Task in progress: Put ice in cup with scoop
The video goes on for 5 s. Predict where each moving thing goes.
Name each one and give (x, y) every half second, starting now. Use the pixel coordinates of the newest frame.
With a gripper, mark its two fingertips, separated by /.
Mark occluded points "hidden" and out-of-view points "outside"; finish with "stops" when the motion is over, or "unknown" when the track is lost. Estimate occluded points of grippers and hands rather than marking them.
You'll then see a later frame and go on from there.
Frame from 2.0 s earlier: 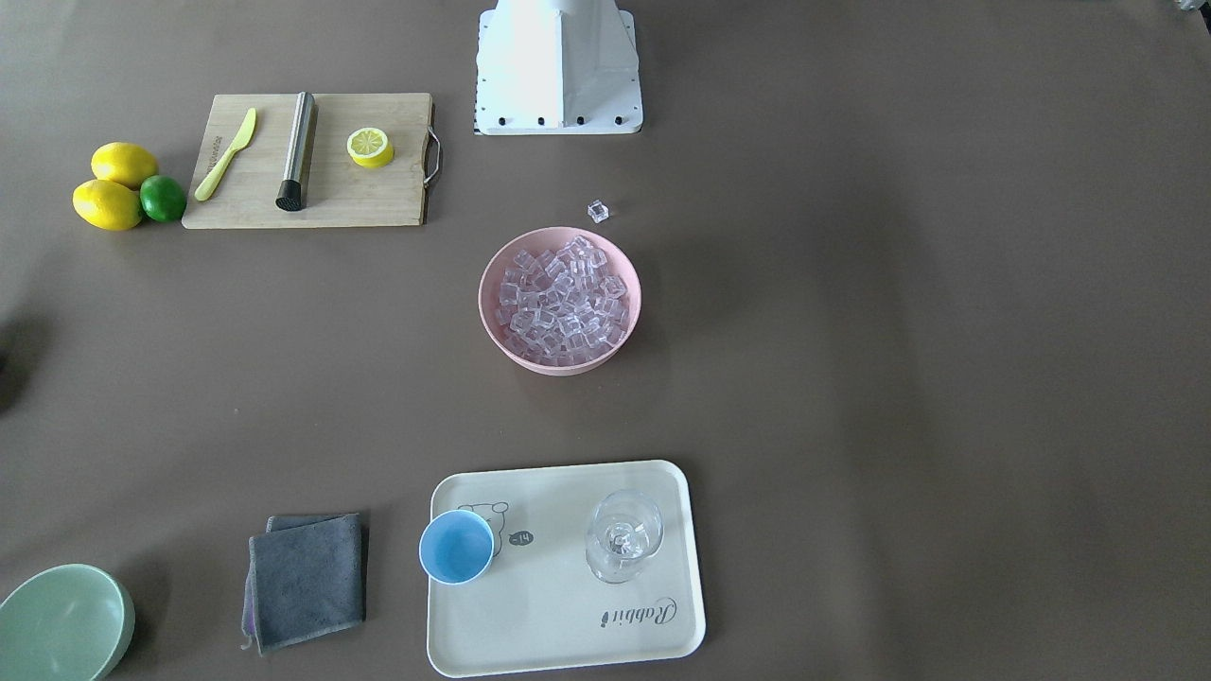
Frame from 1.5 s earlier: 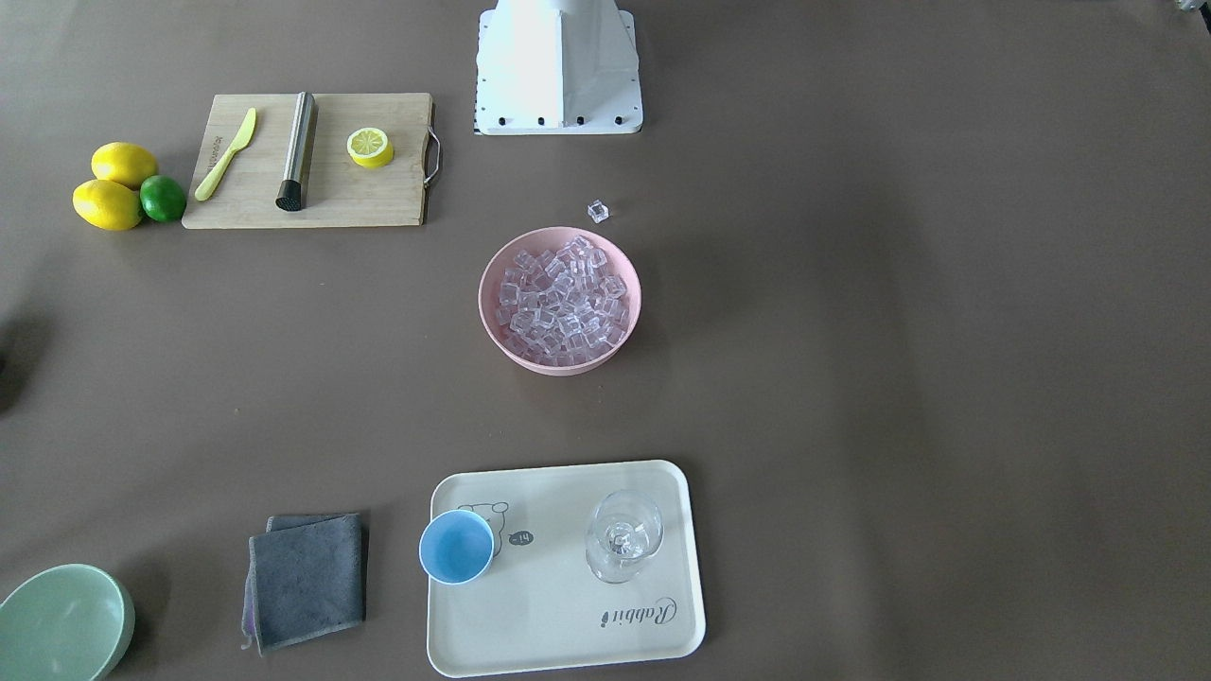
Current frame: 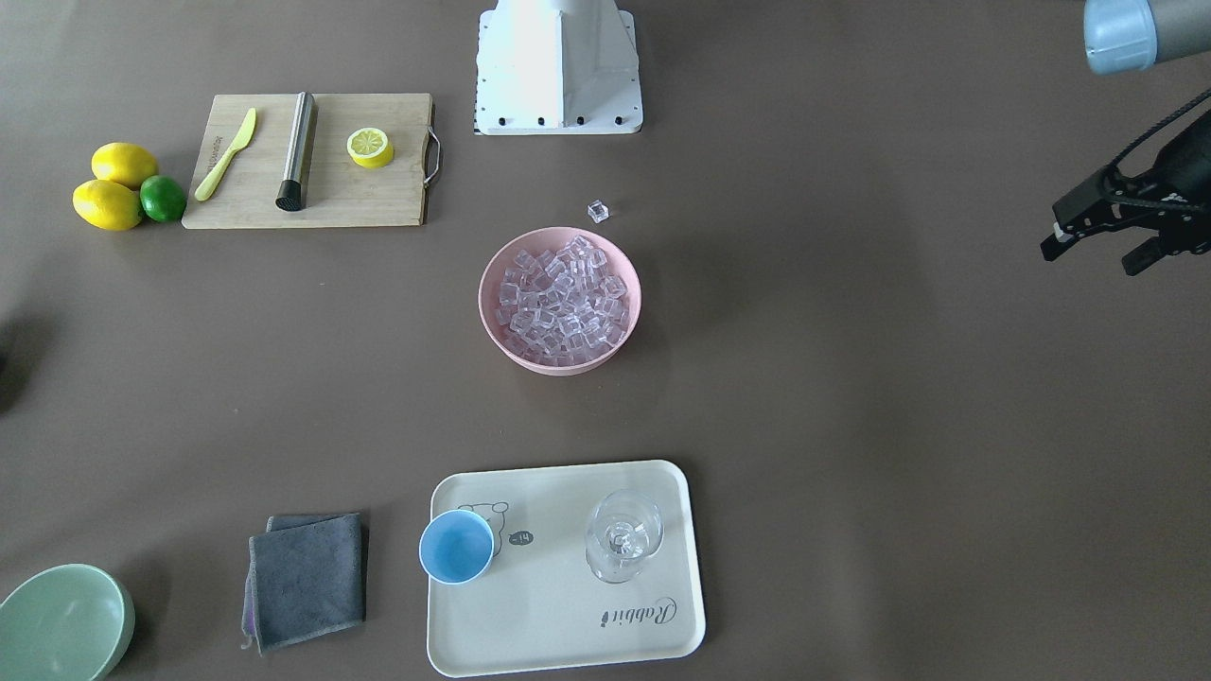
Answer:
metal scoop: hidden hidden hidden hidden hidden hidden hidden hidden (45, 348) (131, 320) (238, 285)
robot's left gripper: (1155, 264)/(1075, 252) (983, 256)/(900, 229) (867, 248)/(797, 210) (820, 266)/(768, 214) (751, 292)/(721, 234) (691, 308)/(680, 252) (653, 331)/(646, 277) (640, 344)/(633, 290) (634, 351)/(625, 295) (632, 347)/(620, 289) (626, 344)/(615, 286)
robot's right gripper: outside outside outside outside outside outside outside (7, 272)/outside (51, 267)/(35, 273) (67, 244)/(50, 253) (170, 235)/(155, 247)

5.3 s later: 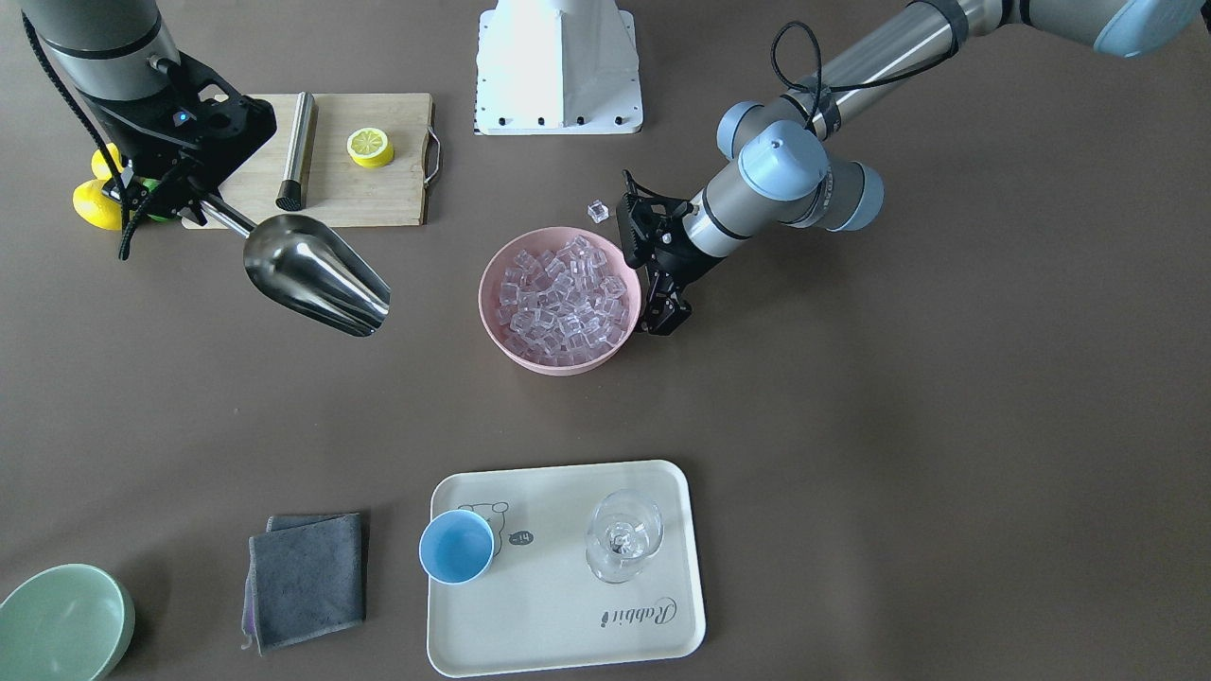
metal scoop: (301, 265) (344, 242) (387, 219) (433, 229) (465, 247) (478, 253) (476, 253) (484, 255) (492, 263) (494, 272) (494, 280)
robot's right gripper: (216, 206)/(202, 219) (252, 169)/(244, 184) (286, 155)/(281, 170) (342, 169)/(339, 185) (399, 194)/(398, 210) (409, 200)/(409, 216) (410, 198)/(411, 215) (421, 198)/(422, 214) (430, 213)/(430, 228) (428, 220)/(427, 234) (412, 224)/(408, 236)

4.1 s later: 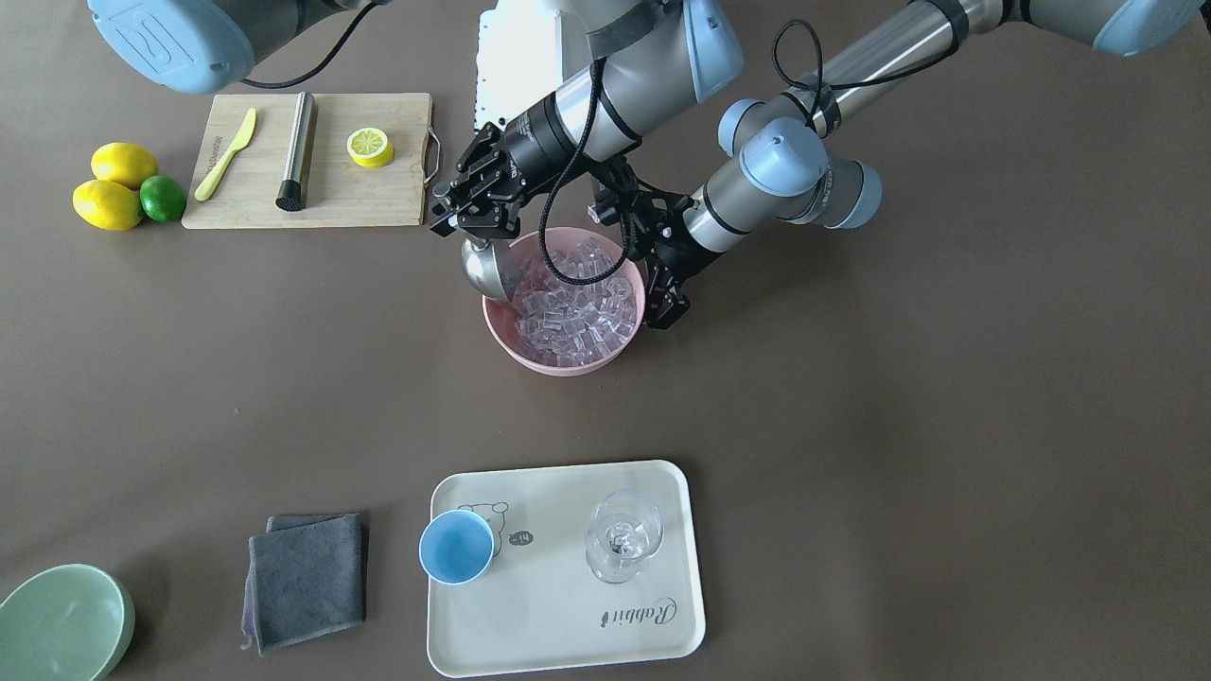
metal scoop: (494, 265) (494, 273) (494, 282) (495, 290) (503, 300) (513, 301) (524, 299) (534, 297) (531, 301) (525, 305) (514, 313)
pink bowl of ice: (564, 301) (563, 299) (561, 298) (560, 297) (554, 292) (552, 296) (552, 302) (552, 308) (559, 314) (566, 320) (572, 327)
clear ice cube: (551, 259) (551, 257) (551, 254) (550, 251) (544, 239) (536, 236) (526, 236) (516, 236) stops
robot's right gripper: (433, 214)/(434, 229) (425, 219)/(424, 232) (410, 226)/(406, 237) (413, 236)/(409, 247) (424, 251)/(418, 261) (428, 253)/(421, 263) (442, 264)/(434, 274) (460, 268)/(452, 278) (467, 268)/(459, 278) (453, 269)/(444, 280) (438, 268)/(428, 279)

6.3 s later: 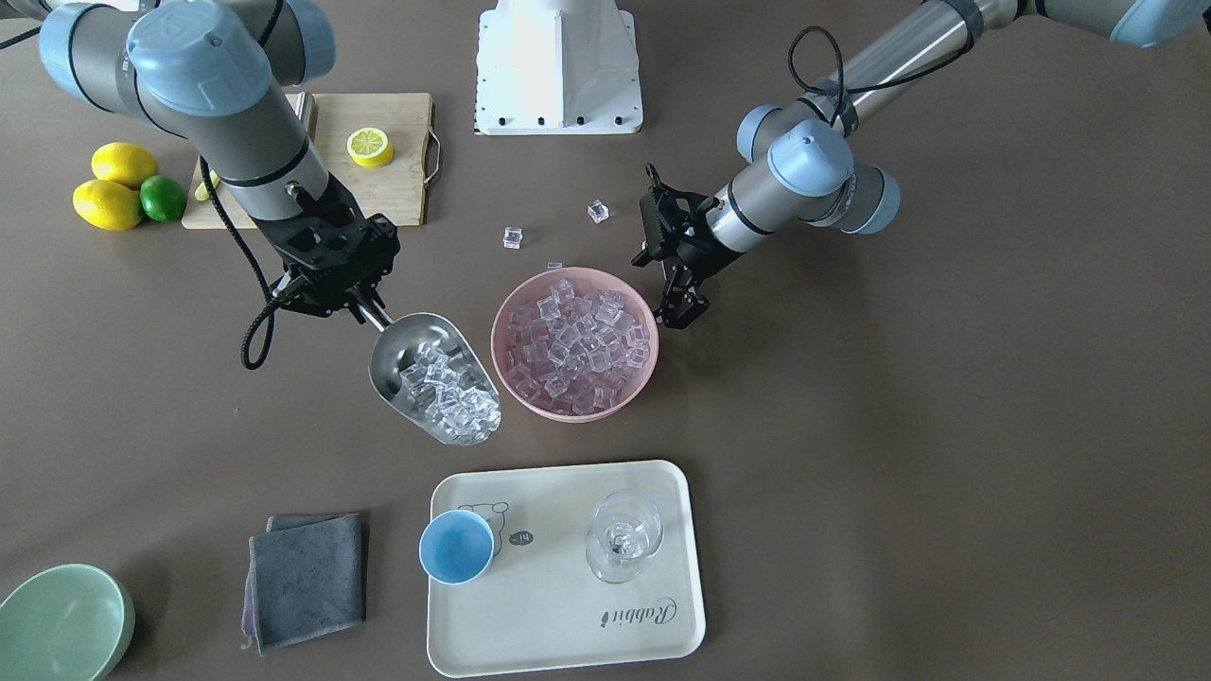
metal scoop: (428, 369) (410, 415) (392, 461) (376, 504) (369, 512) (323, 492) (286, 475) hidden hidden hidden hidden
robot's left gripper: (639, 336)/(628, 280) (641, 338)/(628, 282) (670, 352)/(653, 294) (713, 336)/(685, 279) (811, 303)/(762, 251) (1009, 295)/(940, 250) outside/(1197, 284) outside outside outside outside
robot's right gripper: (377, 306)/(362, 316) (319, 348)/(303, 359) (301, 390)/(286, 403) (283, 416)/(268, 431) (266, 424)/(252, 441) (262, 425)/(249, 442) (159, 380)/(141, 396) (56, 301)/(33, 307) outside outside outside

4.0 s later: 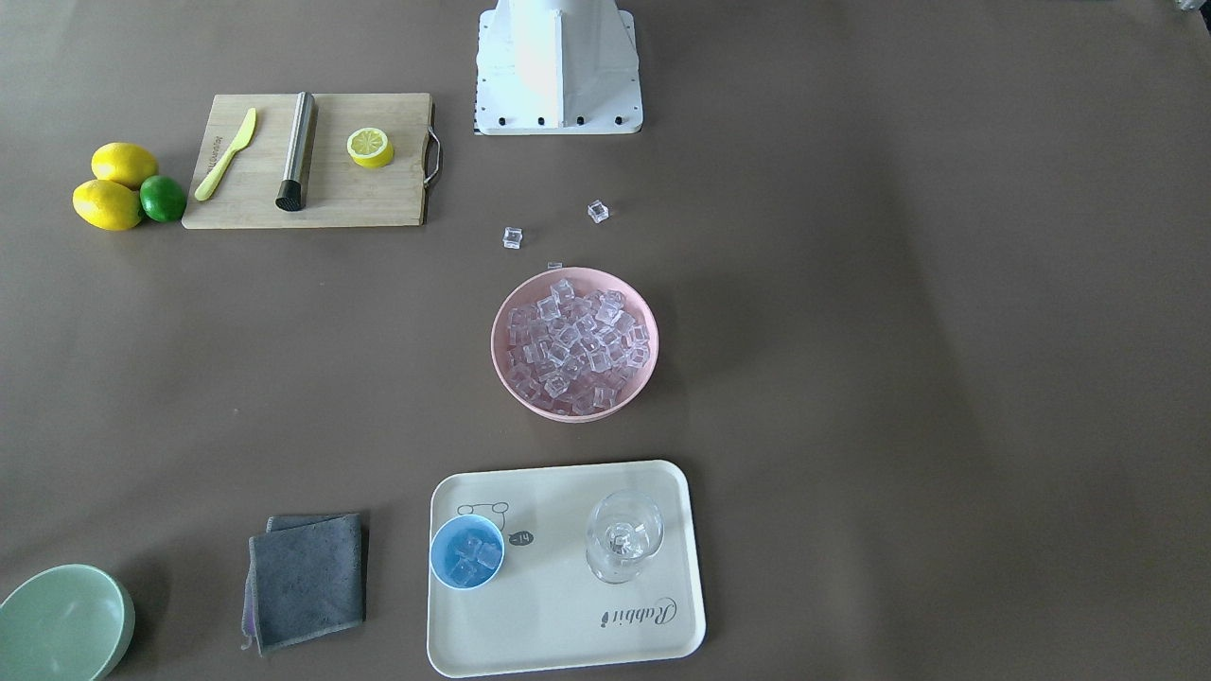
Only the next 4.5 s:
metal scoop: hidden hidden hidden (21, 411) (46, 408) (61, 407) stops
robot's right gripper: outside outside outside (65, 321)/(48, 321) (76, 325)/(55, 326) (24, 316)/outside outside outside stops

